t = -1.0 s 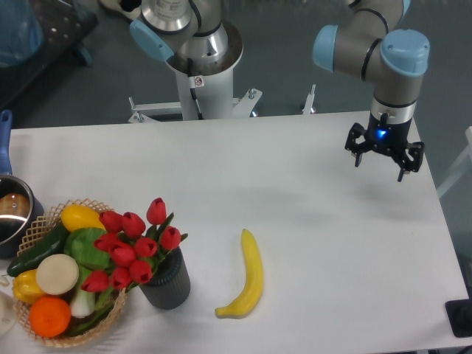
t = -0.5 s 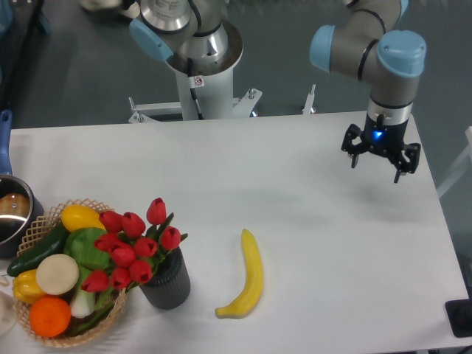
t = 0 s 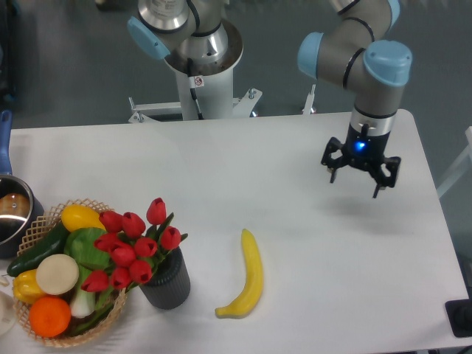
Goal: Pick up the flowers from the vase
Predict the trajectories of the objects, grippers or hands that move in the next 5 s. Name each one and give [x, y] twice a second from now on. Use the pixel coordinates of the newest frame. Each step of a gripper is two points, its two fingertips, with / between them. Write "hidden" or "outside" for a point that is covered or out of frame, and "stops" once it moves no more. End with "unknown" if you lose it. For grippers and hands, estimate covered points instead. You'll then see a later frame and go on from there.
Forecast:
red tulip bouquet: [134, 249] [134, 249] [134, 249] [134, 249] [134, 249] [134, 249] [134, 249] [135, 253] [137, 258] [139, 252] [148, 240]
gripper: [372, 194]/[333, 181] [335, 215]/[295, 199] [285, 225]/[245, 204] [232, 223]/[194, 192] [201, 238]/[168, 202] [186, 255]/[155, 217] [169, 262]/[143, 227] [154, 255]/[154, 255] [155, 255]/[155, 255] [153, 245]/[153, 245] [161, 230]/[161, 230]

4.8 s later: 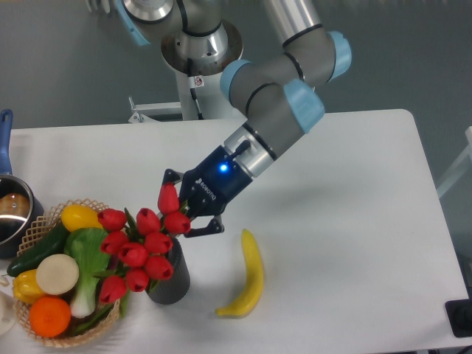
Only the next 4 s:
red tulip bouquet: [142, 246] [161, 228] [182, 210] [199, 192] [259, 185] [343, 186] [416, 184] [411, 194] [403, 203]
gripper: [157, 236]/[157, 236] [172, 220]/[172, 220] [188, 205]/[188, 205] [201, 184]/[201, 184] [255, 180]/[255, 180] [354, 182]/[354, 182] [411, 178]/[410, 178] [411, 180]/[411, 179] [405, 185]/[401, 184]

